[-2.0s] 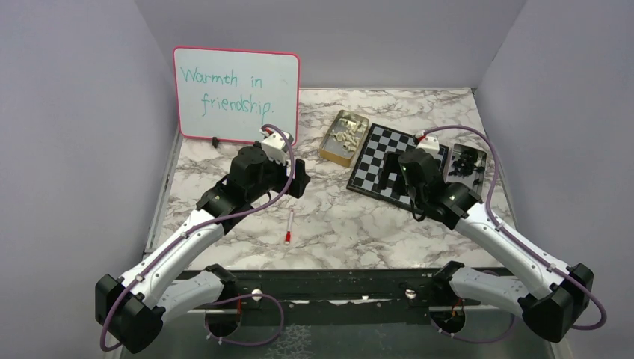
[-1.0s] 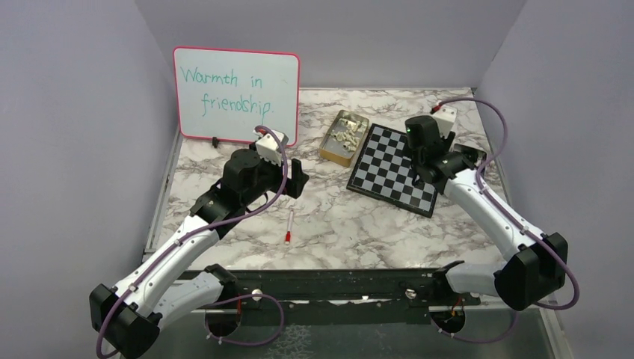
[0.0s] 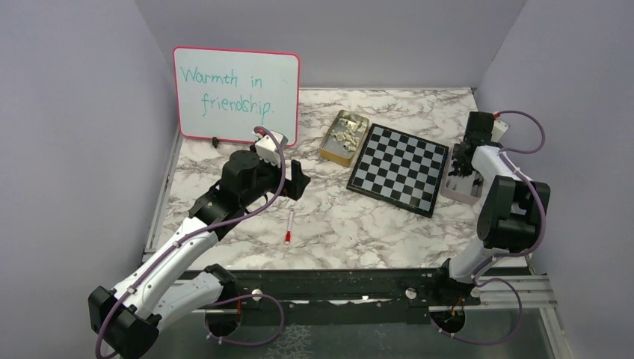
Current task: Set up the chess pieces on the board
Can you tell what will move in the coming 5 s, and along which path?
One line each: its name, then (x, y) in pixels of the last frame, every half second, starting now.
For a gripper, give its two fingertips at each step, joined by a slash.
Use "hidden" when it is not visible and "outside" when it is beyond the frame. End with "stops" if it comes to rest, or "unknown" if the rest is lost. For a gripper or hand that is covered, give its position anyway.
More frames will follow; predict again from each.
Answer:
black chess piece: (462, 164) (462, 164) (462, 164) (462, 164) (463, 160) (460, 149) (424, 138) (408, 134) stops
robot's right gripper: (465, 160)/(471, 163) (467, 154)/(473, 158) (466, 158)/(471, 161) (466, 162)/(470, 164) (471, 164)/(473, 165) (465, 144)/(467, 144) (425, 129)/(427, 129) (408, 131)/(411, 131) stops

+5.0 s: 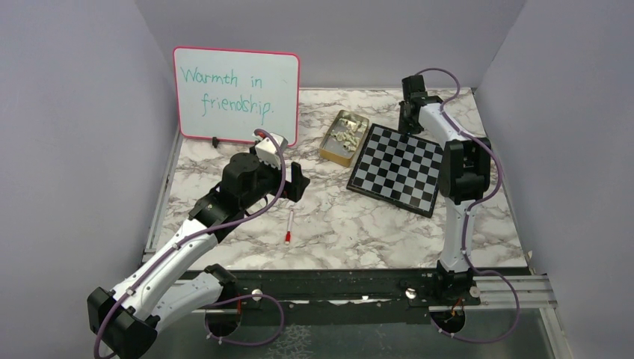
black chess piece: hidden hidden (458, 165) (458, 165) (458, 165) (458, 165) (458, 165) (458, 164) (459, 161) (460, 149) (451, 143)
robot's right gripper: (404, 133)/(409, 133) (400, 134)/(412, 135) (420, 123)/(429, 125) (462, 146)/(468, 148) (464, 153)/(470, 156) (463, 164)/(468, 167) (460, 169)/(466, 172) (461, 171)/(464, 173) (466, 167)/(468, 168) (469, 152)/(470, 153) (451, 134)/(453, 134)

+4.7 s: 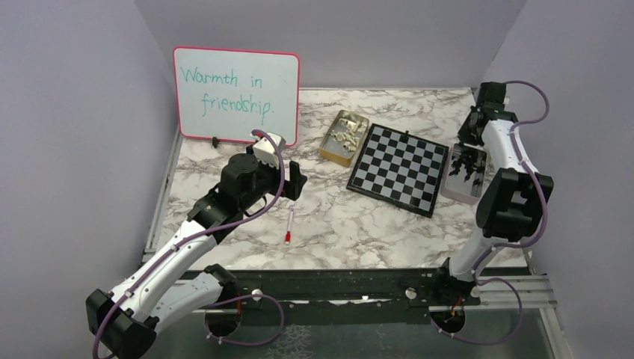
black chess piece: (461, 144) (444, 143) (438, 144) stops
robot's right gripper: (463, 140)/(464, 141) (441, 137)/(443, 137) (438, 141)/(440, 142) (438, 147)/(440, 148) (440, 148)/(442, 148) (440, 148)/(443, 148) (440, 146)/(443, 147) (437, 145)/(446, 148) (459, 137)/(464, 139) (466, 156)/(471, 159) (461, 158)/(466, 161)

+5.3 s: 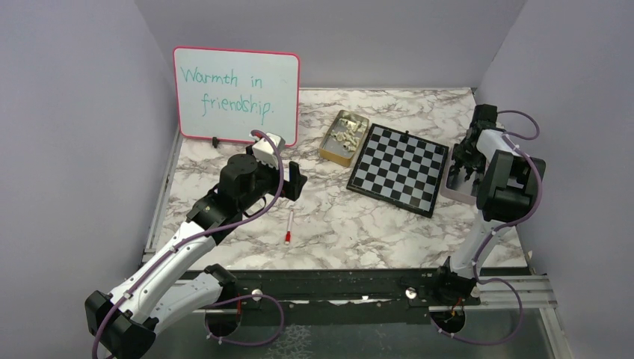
black chess pawn: (458, 162) (458, 162) (458, 162) (458, 162) (458, 161) (461, 158) (459, 154) (442, 150) (436, 156) stops
robot's right gripper: (458, 161)/(462, 163) (459, 161)/(463, 164) (465, 157)/(468, 159) (463, 160)/(466, 162) (464, 163)/(465, 164) (468, 159)/(469, 160) (465, 150)/(466, 150) (443, 146)/(444, 146) (438, 154)/(439, 155) stops

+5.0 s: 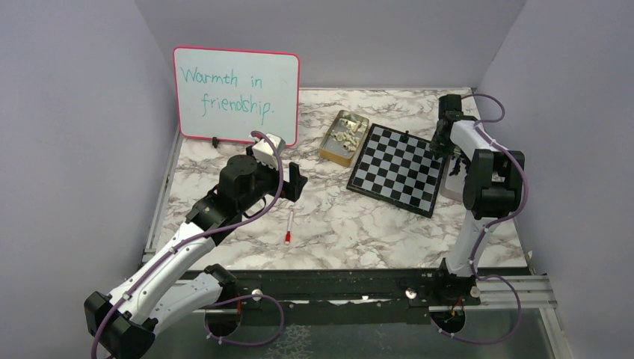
black chess piece: (456, 171) (456, 171) (456, 171) (456, 171) (456, 171) (456, 171) (456, 171) (456, 171) (455, 170) (457, 166) (459, 157)
robot's right gripper: (438, 155)/(439, 155) (437, 155)/(440, 156) (437, 151)/(442, 153) (450, 142)/(455, 145) (470, 156)/(475, 159) (472, 166)/(477, 171) (465, 162)/(472, 167) (459, 163)/(465, 169) (454, 168)/(459, 173) (457, 169)/(460, 172) (468, 159)/(471, 162)

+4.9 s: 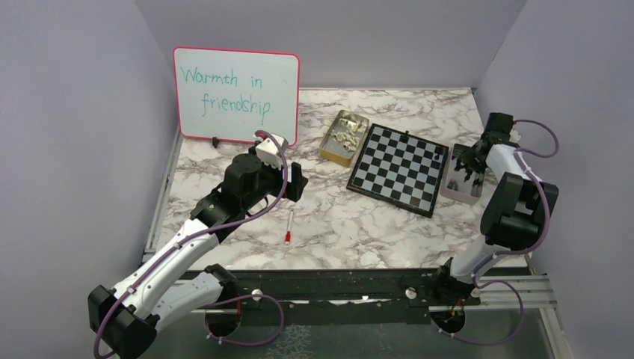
black chess piece: (461, 160) (451, 147) (405, 149) (397, 144) (396, 142) (396, 144) (395, 145) hidden hidden hidden hidden
robot's left gripper: (280, 167)/(307, 178) (288, 157)/(314, 163) (322, 140)/(339, 141) (365, 143)/(378, 146) (387, 138)/(398, 141) (397, 138)/(399, 139) (392, 139)/(403, 142) (391, 142)/(401, 146) (396, 147)/(396, 147) (382, 162)/(382, 162) (368, 181)/(368, 181)
robot's right gripper: (467, 162)/(470, 165) (451, 143)/(453, 146) (406, 147)/(407, 150) (398, 141)/(398, 144) (399, 138)/(398, 142) (399, 139)/(399, 142) (398, 144)/(398, 147) (398, 142)/(398, 146) (398, 143)/(398, 147) (402, 155)/(407, 163) (416, 161)/(425, 168)

